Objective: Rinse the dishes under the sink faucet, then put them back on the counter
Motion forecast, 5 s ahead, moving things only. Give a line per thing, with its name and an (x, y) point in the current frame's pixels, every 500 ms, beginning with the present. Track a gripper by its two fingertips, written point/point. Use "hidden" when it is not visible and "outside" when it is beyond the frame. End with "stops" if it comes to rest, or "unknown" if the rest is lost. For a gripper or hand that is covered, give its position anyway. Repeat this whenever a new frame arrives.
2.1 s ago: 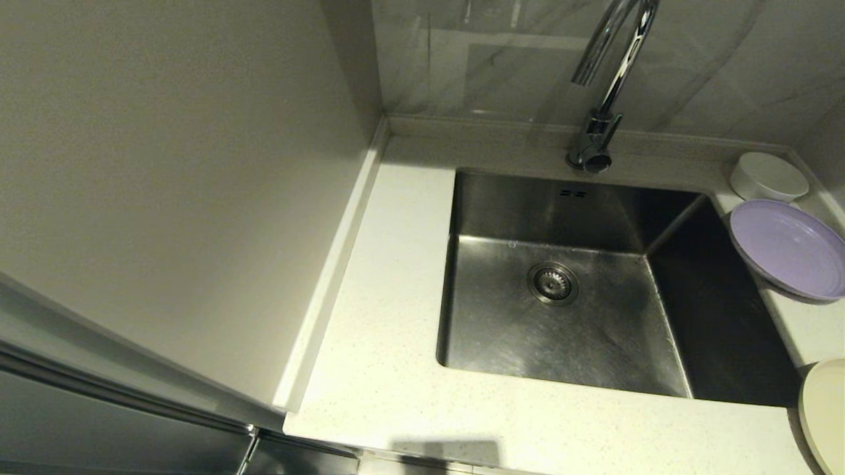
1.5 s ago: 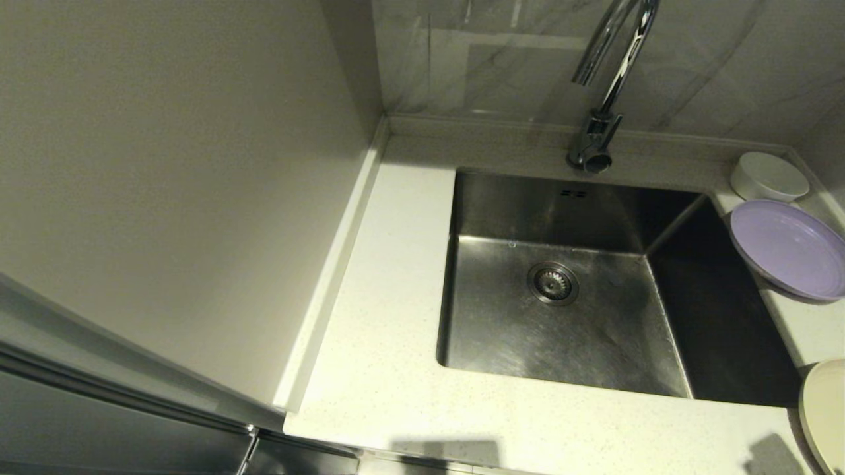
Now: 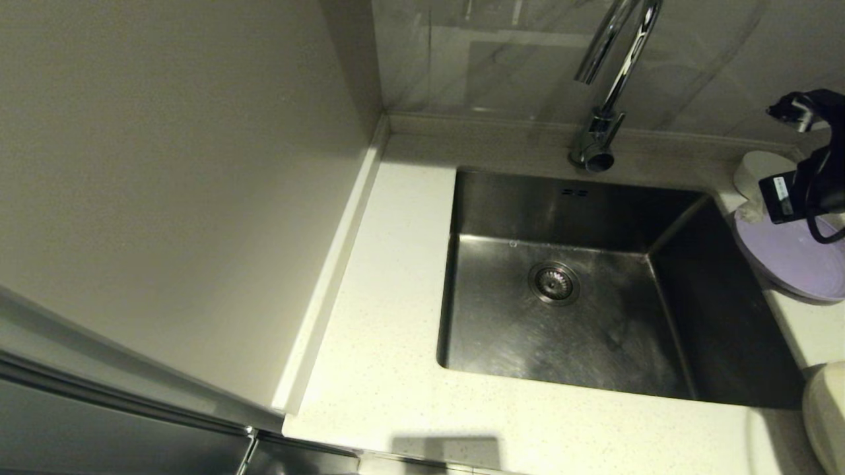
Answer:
purple plate: (792, 249) (792, 249) (792, 249) (793, 251) (804, 264) (797, 274) (748, 263) (691, 266) (652, 271) (638, 255) (639, 257)
robot's right gripper: (749, 197)/(776, 192) (732, 215)/(782, 203) (727, 244)/(783, 230) (742, 256)/(768, 249) (761, 259)/(763, 259) (761, 271)/(763, 270) (717, 273)/(718, 272) (664, 284)/(665, 283) (623, 289)/(624, 288) (597, 253)/(598, 252) (611, 266)/(612, 266)

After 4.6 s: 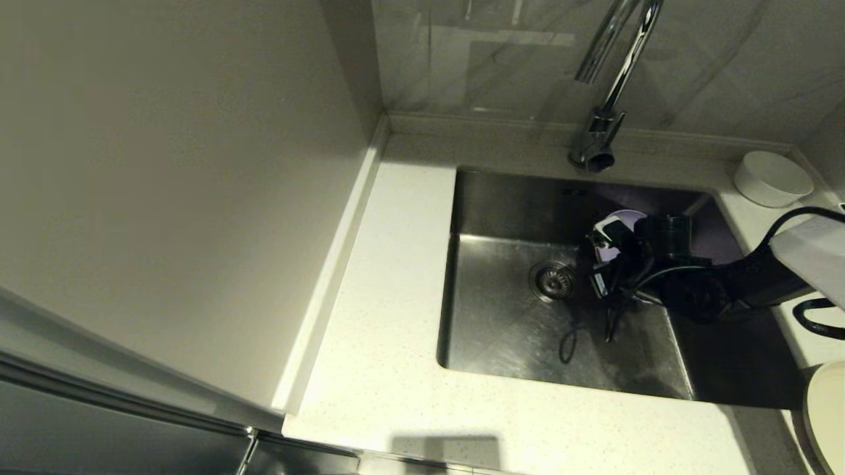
purple plate: (635, 252) (640, 258) (636, 269) (631, 280) (624, 284) (615, 283) stops
robot's right gripper: (602, 252)/(603, 252) (611, 269)/(612, 269) (604, 275)/(624, 266) (616, 261)/(651, 246) (638, 261)/(684, 242) (675, 272)/(731, 249) (768, 334)/outside outside outside (762, 131)/(764, 130) (761, 146)/(762, 145)

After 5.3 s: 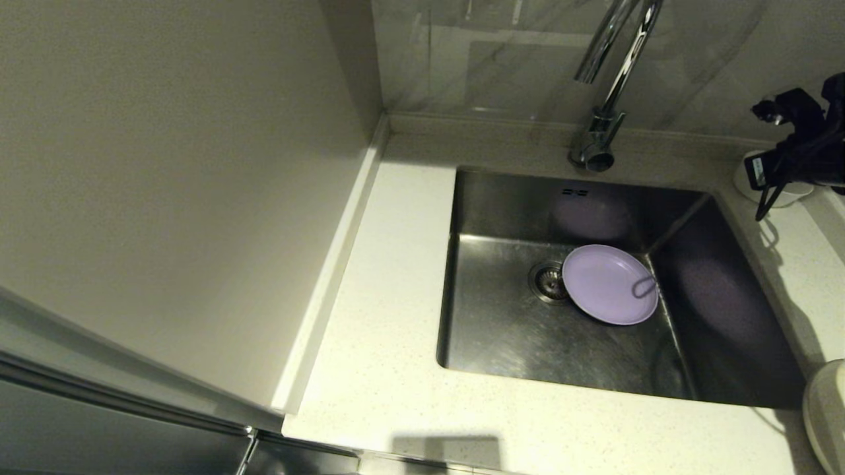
small white bowl: (771, 178) (771, 178) (771, 178) (771, 178) (773, 177) (766, 181) (739, 202) (701, 224) (640, 247) (580, 270) (543, 281)
robot's right gripper: (761, 151)/(763, 151) (737, 155)/(776, 143) (727, 146)/(779, 131) (718, 166)/(772, 151) (727, 165)/(756, 157) (750, 151)/(751, 151) (749, 166)/(750, 166) (664, 222)/(665, 222) (586, 258)/(587, 257) (545, 281)/(546, 280) (520, 259)/(521, 259)

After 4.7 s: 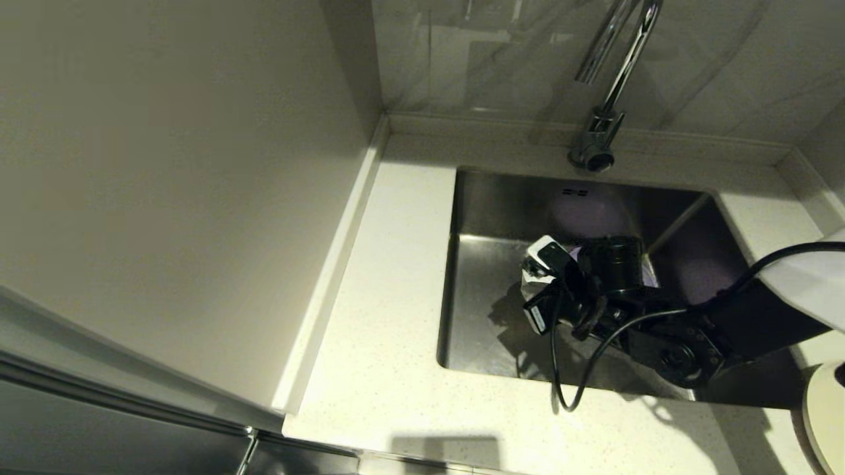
small white bowl: (552, 281) (536, 280) (524, 278) (517, 277) stops
robot's right gripper: (530, 272)/(530, 272) (516, 258)/(517, 257) (506, 256)/(507, 256) (503, 252)/(504, 252) (493, 259)/(515, 247) (520, 239)/(555, 221) (645, 236)/(704, 228) (816, 299)/outside (839, 257)/outside outside outside

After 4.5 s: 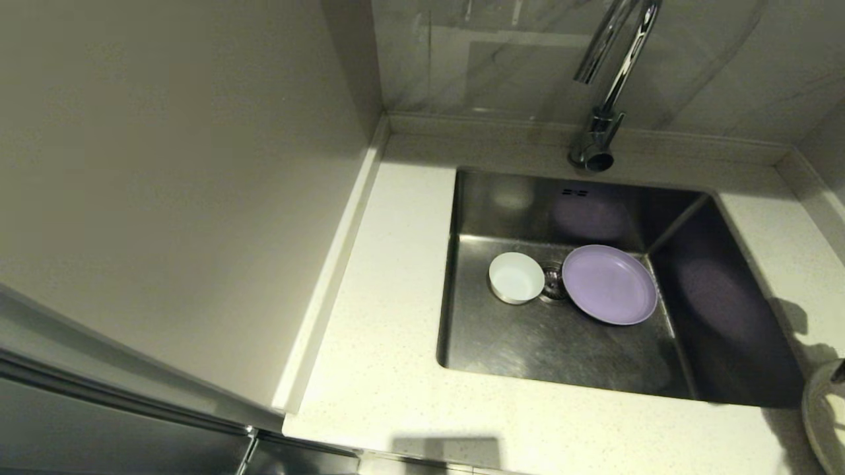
robot's right gripper: outside outside outside (808, 350)/(838, 353) (781, 361)/outside (766, 362)/outside (747, 337)/(837, 347) (759, 333)/outside (780, 343)/outside (812, 361)/outside (834, 363)/(836, 363)

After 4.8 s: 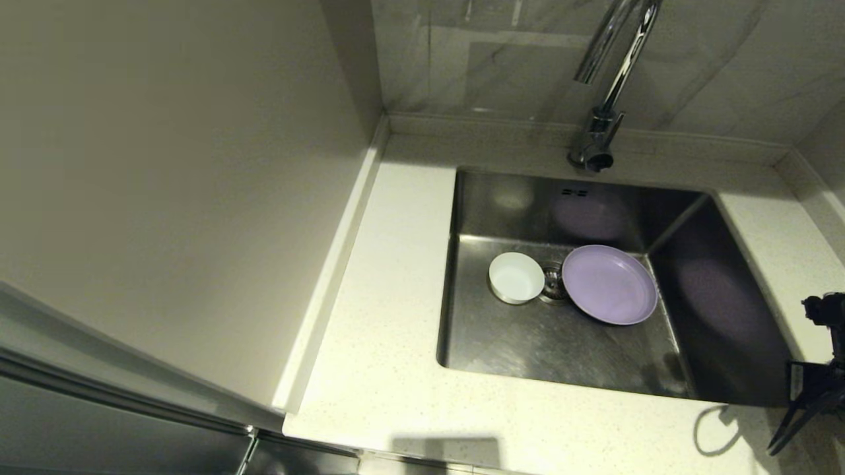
beige plate: (842, 425) (828, 387) (814, 348) (720, 315) (655, 321) (622, 324) (602, 321) (592, 317) (588, 319) (586, 329) (586, 329)
robot's right gripper: (832, 364)/(834, 365) (836, 363)/(838, 363) (761, 294)/(763, 294) (648, 252)/(649, 251) (590, 274)/(592, 274) (566, 286)/(568, 285) (546, 289)/(547, 288) (544, 283)/(545, 282) (544, 285)/(545, 285) (533, 292)/(560, 281) (538, 250)/(578, 239)

